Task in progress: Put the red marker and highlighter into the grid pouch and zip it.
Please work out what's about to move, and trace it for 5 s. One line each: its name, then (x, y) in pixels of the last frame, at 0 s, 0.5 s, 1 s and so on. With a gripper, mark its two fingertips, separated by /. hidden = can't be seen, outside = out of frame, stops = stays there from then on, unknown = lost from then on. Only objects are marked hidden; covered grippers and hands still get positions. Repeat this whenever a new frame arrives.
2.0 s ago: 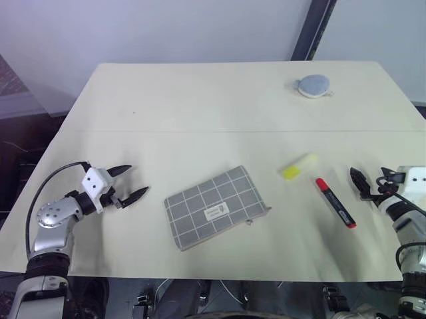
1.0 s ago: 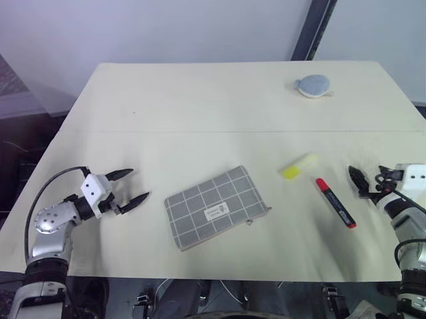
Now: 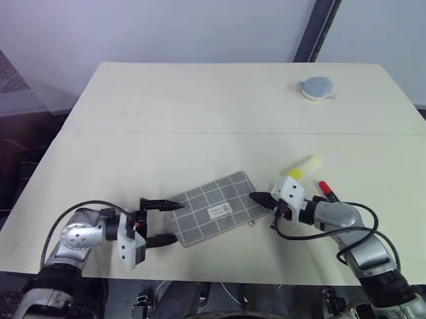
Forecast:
gray grid pouch: (218, 209) (218, 205) (213, 189) (202, 173) (202, 173) (207, 164) (213, 156) (217, 153) (221, 151) (228, 153) (219, 144)
left gripper: (184, 206)/(178, 238) (209, 218)/(202, 222) (207, 203)/(201, 209) (197, 186)/(194, 194) (196, 188)/(193, 195) (200, 176)/(198, 182) (206, 162)/(204, 169) (210, 160)/(208, 166) (216, 158)/(213, 164) (222, 159)/(217, 167) (211, 150)/(207, 158)
right gripper: (249, 195)/(252, 193) (250, 193)/(253, 191) (258, 194)/(268, 179) (245, 190)/(259, 175) (232, 179)/(234, 176) (229, 177)/(231, 174) (225, 170)/(227, 167) (224, 168)/(227, 166) (218, 167)/(221, 165) (212, 177)/(214, 173) (236, 186)/(254, 163)

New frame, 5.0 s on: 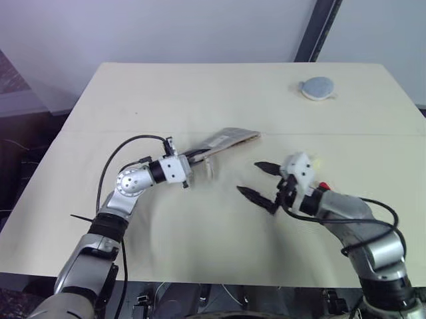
gray grid pouch: (219, 144) (220, 146) (222, 148) (223, 146) (221, 146) (222, 152) (225, 163) (228, 169) (232, 169) stops
yellow highlighter: (300, 167) (300, 167) (300, 167) (301, 163) (278, 147) (263, 163) (249, 176) (235, 175) hidden hidden hidden
left gripper: (211, 150)/(207, 158) (210, 151)/(207, 159) (212, 155)/(208, 162) (214, 153)/(210, 161) (212, 151)/(208, 159) (213, 159)/(209, 167) (215, 169)/(210, 175) (218, 174)/(210, 181) stops
right gripper: (236, 186)/(254, 163) (269, 168)/(297, 163) (288, 169)/(310, 167) (288, 169)/(298, 169) (275, 158)/(290, 154) (261, 171)/(271, 162) (248, 183)/(254, 170) (232, 180)/(238, 170) (238, 193)/(252, 162) (298, 205)/(321, 188) (331, 214)/(356, 208)

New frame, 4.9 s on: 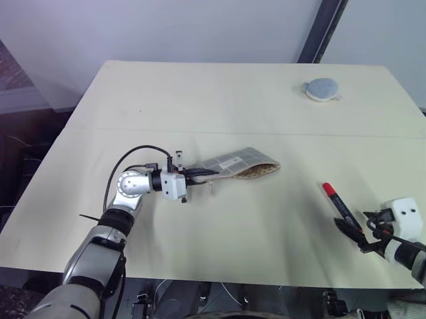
gray grid pouch: (232, 165) (232, 165) (235, 166) (239, 169) (240, 172) (243, 167) (254, 161) (254, 157) (252, 162) (252, 167) (254, 174)
red-capped black marker: (343, 207) (317, 183) (287, 187) (247, 175) hidden hidden hidden hidden hidden hidden hidden
left gripper: (220, 173)/(212, 180) (220, 173)/(212, 181) (223, 171)/(215, 179) (227, 176)/(220, 182) (229, 176)/(221, 183) (233, 174)/(225, 182) (244, 168)/(236, 176) (246, 164)/(238, 171) (239, 165)/(232, 172) (221, 160)/(220, 171) (171, 140)/(185, 156)
right gripper: (333, 218)/(363, 212) (319, 197)/(328, 191) (292, 199)/(299, 191) (252, 177)/(257, 172) (236, 178)/(240, 173) (255, 198)/(269, 180) (236, 189)/(254, 178) (226, 182)/(232, 179) (265, 183)/(269, 180) (301, 187)/(308, 182) (316, 201)/(336, 185)

